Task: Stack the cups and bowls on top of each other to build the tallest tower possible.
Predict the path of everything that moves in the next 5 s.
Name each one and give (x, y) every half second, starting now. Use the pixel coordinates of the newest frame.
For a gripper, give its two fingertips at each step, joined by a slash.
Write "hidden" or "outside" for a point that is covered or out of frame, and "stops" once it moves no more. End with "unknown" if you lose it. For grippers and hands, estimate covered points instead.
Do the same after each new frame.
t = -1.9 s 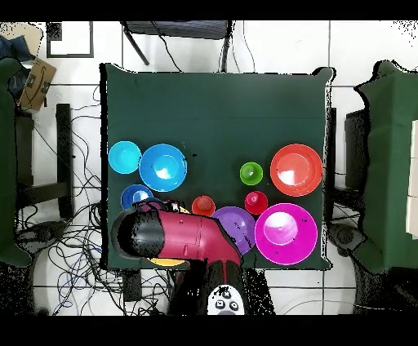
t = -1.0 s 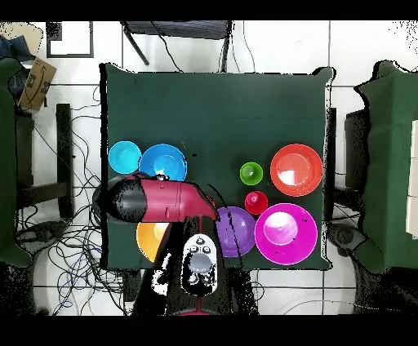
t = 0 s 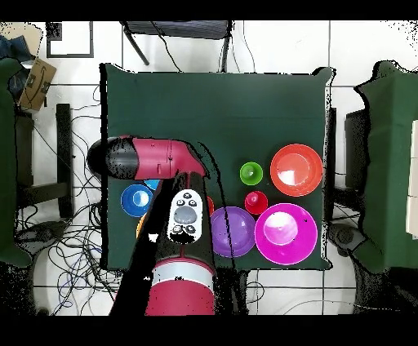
gripper: (141, 146)/(154, 146) (144, 136)/(158, 136) (143, 132)/(157, 132) (141, 132)/(154, 132) (144, 137)/(157, 136) (146, 145)/(159, 145) (148, 150)/(160, 149) (150, 149)/(162, 149) (148, 146)/(160, 146) (146, 143)/(159, 144) (163, 146)/(175, 150)

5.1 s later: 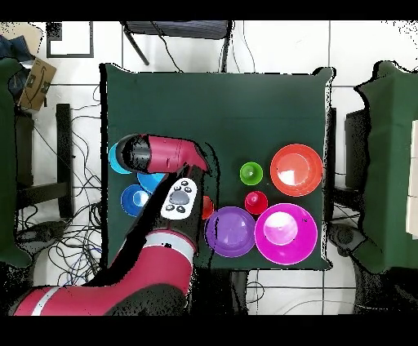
blue bowl: (160, 169) (157, 170) (157, 171) (157, 171) (157, 171) (157, 171) (158, 167) (160, 172) (158, 173) (153, 173) (145, 177)
cyan cup: (125, 157) (123, 156) (123, 156) (123, 156) (123, 156) (123, 156) (120, 154) (120, 154) (120, 154) (118, 154) (113, 154)
dark blue cup: (137, 200) (137, 201) (136, 202) (136, 202) (136, 202) (136, 202) (136, 202) (136, 202) (135, 203) (134, 205) (130, 212)
gripper: (163, 146)/(175, 150) (168, 146)/(179, 150) (167, 147)/(179, 152) (166, 148)/(178, 153) (168, 150)/(181, 154) (169, 164)/(181, 167) (171, 175)/(182, 177) (171, 183)/(183, 184) (167, 184)/(179, 185) (163, 183)/(174, 183) (163, 178)/(165, 178)

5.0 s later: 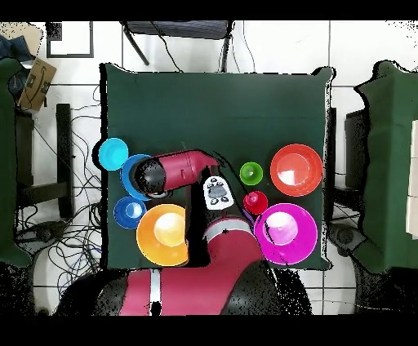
blue bowl: (144, 178) (148, 176) (159, 168) (180, 160) (195, 152) (195, 150) (195, 148) (195, 148) (195, 148) (197, 142) (201, 133)
gripper: (163, 177)/(165, 177) (165, 174)/(165, 174) (174, 172)/(174, 172) (198, 164)/(198, 164) (213, 151)/(213, 151) (212, 145)/(212, 145) (211, 143)/(211, 143) (211, 143)/(211, 143) (211, 143)/(211, 143) (213, 136)/(213, 136) (216, 127)/(216, 127)

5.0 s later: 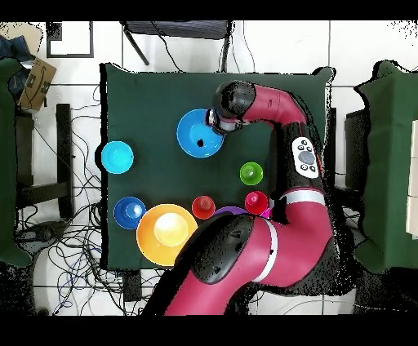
gripper: (217, 127)/(217, 127) (216, 124)/(223, 125) (215, 126)/(227, 128) (219, 122)/(231, 123) (229, 134)/(242, 135) (226, 159)/(240, 160) (210, 182)/(224, 182) (203, 190)/(216, 189) (199, 197)/(213, 195) (199, 196)/(212, 194) (193, 194)/(206, 192)

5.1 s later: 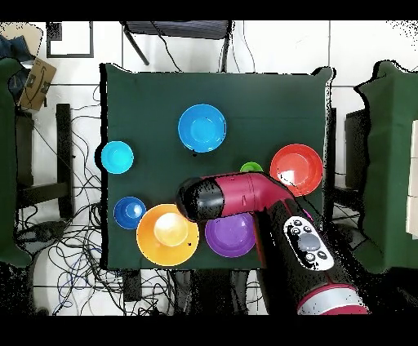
gripper: (191, 194)/(205, 191) (184, 191)/(198, 189) (183, 186)/(196, 184) (177, 185)/(190, 183) (176, 186)/(189, 184) (183, 179)/(196, 178) (189, 179)/(202, 179) (199, 184)/(212, 186) (201, 187)/(214, 190) stops

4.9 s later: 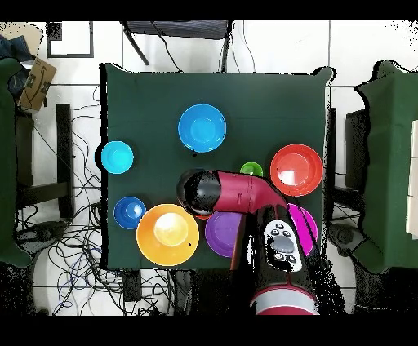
gripper: (201, 190)/(214, 193) (203, 188)/(216, 192) (203, 192)/(215, 195) (204, 195)/(216, 198) (208, 194)/(220, 198) (225, 200)/(237, 204) (243, 211)/(253, 218) (245, 220)/(253, 230) (240, 223)/(247, 234) (236, 226)/(243, 237) (236, 223)/(243, 234)

